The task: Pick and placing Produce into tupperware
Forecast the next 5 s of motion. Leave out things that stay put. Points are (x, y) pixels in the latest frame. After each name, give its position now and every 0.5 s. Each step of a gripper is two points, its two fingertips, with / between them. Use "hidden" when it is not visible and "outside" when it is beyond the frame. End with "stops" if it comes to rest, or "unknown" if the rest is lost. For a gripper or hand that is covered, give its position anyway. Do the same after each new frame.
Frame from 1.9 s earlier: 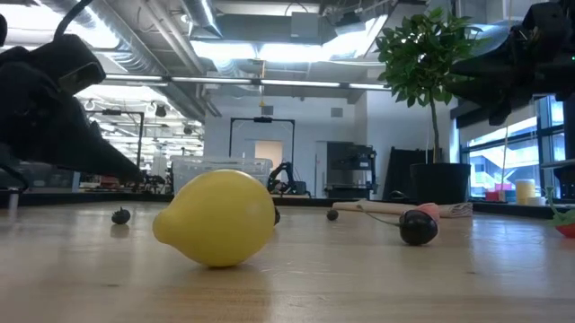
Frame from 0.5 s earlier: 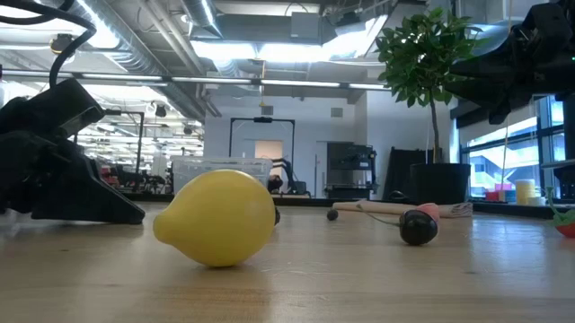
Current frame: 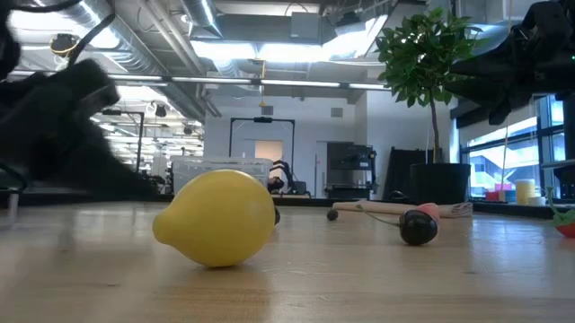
robot's left gripper: (156, 194)/(157, 193) (213, 104)/(215, 102) (217, 141)/(220, 139) (212, 158)/(215, 156) (209, 180)/(212, 179) (218, 176)/(225, 175) (227, 143)/(234, 141) (203, 54)/(207, 47) (87, 99)/(69, 74) (16, 119)/outside outside
robot's right gripper: (454, 62)/(449, 80) (455, 54)/(449, 72) (455, 51)/(449, 70) (455, 50)/(449, 69) (456, 46)/(450, 66) stops

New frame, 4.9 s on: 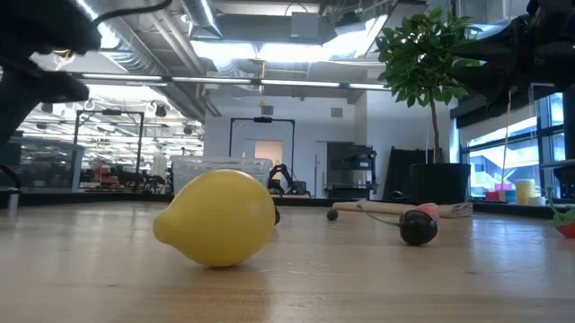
robot's left gripper: outside outside outside outside outside (261, 82)/(259, 72) (253, 124)/(259, 120) (229, 183)/(237, 182) (228, 184)/(240, 181) (269, 75)/(274, 66) (209, 70)/(207, 40)
robot's right gripper: (456, 44)/(450, 64) (456, 43)/(450, 64) (456, 42)/(450, 63) (456, 42)/(450, 63) (456, 42)/(450, 63) (458, 33)/(451, 55) (459, 30)/(452, 51) (454, 40)/(452, 57) stops

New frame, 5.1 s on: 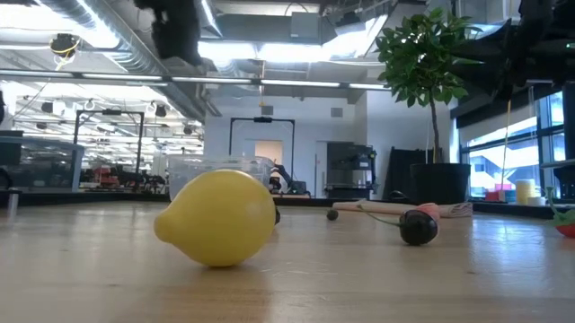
red strawberry: hidden hidden hidden hidden hidden hidden hidden hidden (190, 87) (237, 124) (243, 154)
robot's left gripper: (198, 65)/(194, 28) (76, 19)/outside outside outside outside outside outside outside (229, 76)/(232, 72) (242, 138)/(251, 136) (241, 165)/(254, 164)
robot's right gripper: (453, 44)/(451, 61) (453, 46)/(451, 62) (453, 47)/(450, 65) (450, 61)/(449, 79) stops

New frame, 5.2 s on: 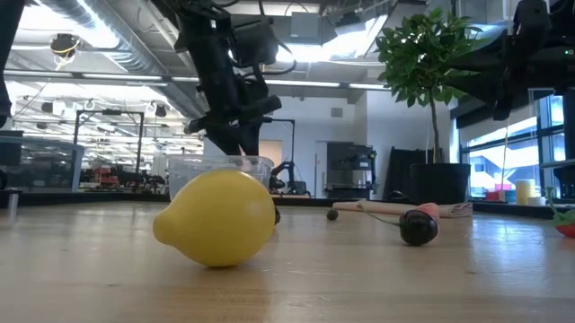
robot's left gripper: (241, 165)/(255, 164) (285, 110)/(291, 102) (282, 83)/(280, 68) (276, 102)/(279, 78) (278, 171)/(273, 166) (272, 208)/(267, 209) (271, 224)/(268, 226) (252, 208)/(249, 208) (238, 105)/(243, 103) (233, 153)/(241, 153) (235, 158)/(244, 158)

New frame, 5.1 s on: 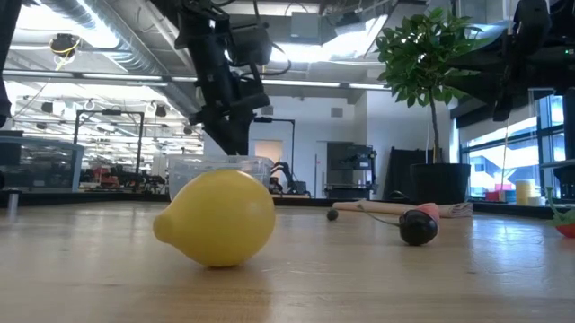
yellow lemon: (217, 218) (217, 218) (217, 218) (217, 218) (217, 218) (217, 218) (217, 218) (217, 218) (216, 218) (224, 202) (285, 124)
robot's left gripper: (235, 158)/(244, 158) (254, 97)/(261, 92) (257, 51)/(254, 35) (247, 119)/(243, 99) (242, 113)/(257, 63) (236, 71)/(282, 18) (211, 131)/(290, 90) (164, 235)/(246, 241) (191, 240)/(278, 245) (194, 242)/(254, 245) (167, 226)/(217, 216)
robot's right gripper: (451, 57)/(449, 75) (451, 56)/(449, 74) (451, 56)/(449, 73) (451, 56)/(449, 73) (450, 62)/(449, 80) (450, 62)/(449, 79) (451, 74)/(449, 91) stops

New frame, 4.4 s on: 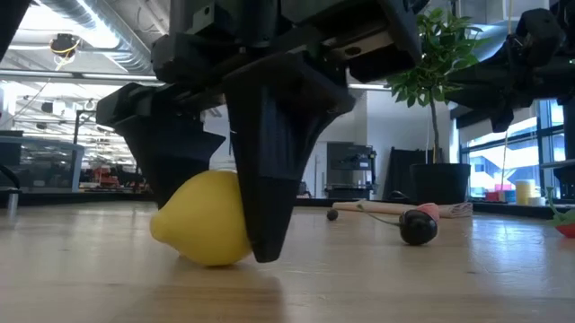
yellow lemon: (212, 218) (273, 140) (334, 61) (286, 69) (247, 146) (242, 179) (243, 190) stops
robot's left gripper: (188, 241)/(260, 246) (164, 242)/(217, 242) (337, 87)/(372, 45) (277, 70)/(291, 65) (257, 158)/(269, 154) (241, 178)/(255, 176) (245, 140)/(263, 132) (221, 14)/outside (192, 42)/(195, 20) (190, 50)/(192, 29) (189, 54)/(192, 32)
robot's right gripper: (452, 72)/(449, 90) (453, 70)/(449, 89) (453, 70)/(449, 88) (451, 65)/(448, 83) (449, 71)/(450, 87) (449, 71)/(450, 86) (449, 67)/(450, 83) (465, 11)/(459, 34) outside/(427, 6) (355, 57)/(362, 69) (327, 86)/(335, 93)

